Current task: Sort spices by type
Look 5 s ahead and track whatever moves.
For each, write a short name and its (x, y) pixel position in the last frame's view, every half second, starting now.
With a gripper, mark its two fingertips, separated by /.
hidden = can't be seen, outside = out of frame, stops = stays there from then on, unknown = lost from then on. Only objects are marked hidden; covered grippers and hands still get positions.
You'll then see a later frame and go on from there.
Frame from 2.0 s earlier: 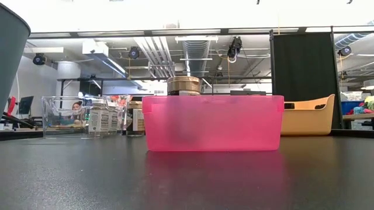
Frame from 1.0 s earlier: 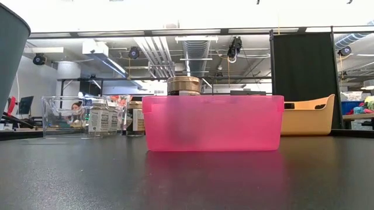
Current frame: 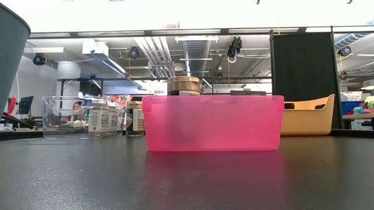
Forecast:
right gripper: outside outside outside outside outside outside outside outside outside (166, 2)/(176, 11) (180, 10)/(193, 22)

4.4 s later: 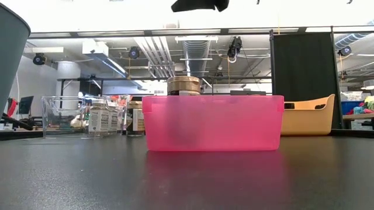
right gripper: (164, 0)/(172, 9) (177, 8)/(190, 20) (191, 16)/(207, 30) (205, 26)/(224, 42) (215, 47)/(235, 59) (215, 73)/(236, 78) (210, 83)/(228, 88) (208, 99)/(224, 100) (210, 107)/(226, 107) (210, 113)/(223, 113) (210, 108)/(222, 108)

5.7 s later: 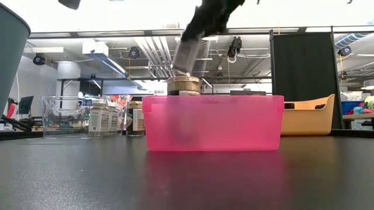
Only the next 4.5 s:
clear spice jar with white label: (187, 52) (169, 1) hidden hidden hidden (151, 0) hidden hidden hidden hidden

